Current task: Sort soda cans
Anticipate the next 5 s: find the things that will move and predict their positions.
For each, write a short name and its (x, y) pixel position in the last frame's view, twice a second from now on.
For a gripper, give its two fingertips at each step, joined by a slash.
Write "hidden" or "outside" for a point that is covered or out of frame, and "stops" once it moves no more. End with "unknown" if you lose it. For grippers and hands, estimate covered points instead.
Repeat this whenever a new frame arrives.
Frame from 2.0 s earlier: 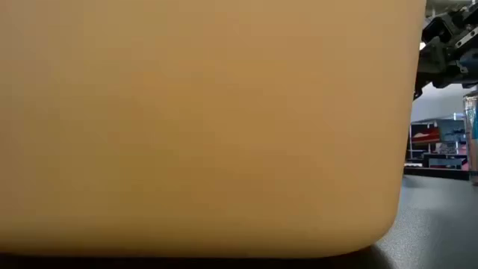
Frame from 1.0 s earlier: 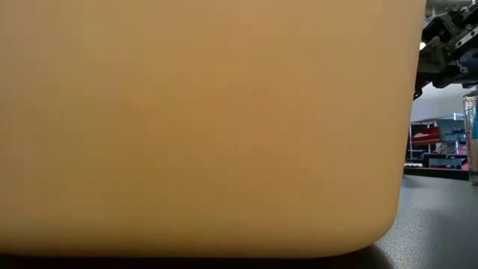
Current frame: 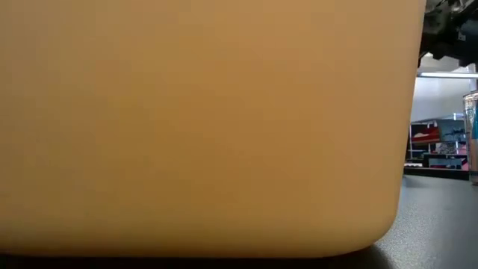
black robot gripper: (388, 75)/(377, 60) (382, 52)/(371, 37) outside outside outside outside outside outside outside outside outside

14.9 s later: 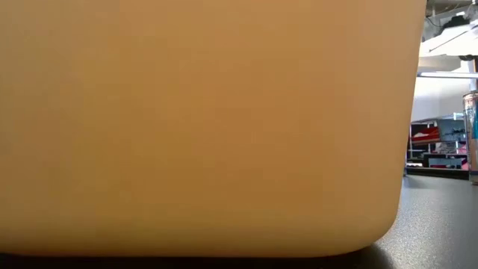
yellow plastic bin: (205, 127) (205, 127) (205, 127) (205, 127) (205, 127) (205, 127) (205, 127) (205, 127) (205, 127) (218, 131) (224, 132)

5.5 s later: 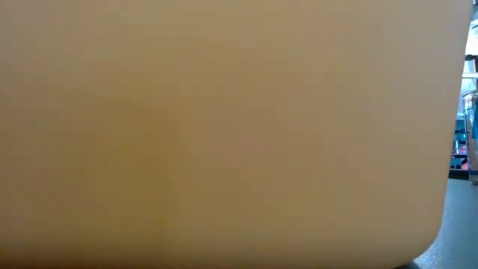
yellow plastic bin: (228, 132) (229, 132) (238, 134) stops

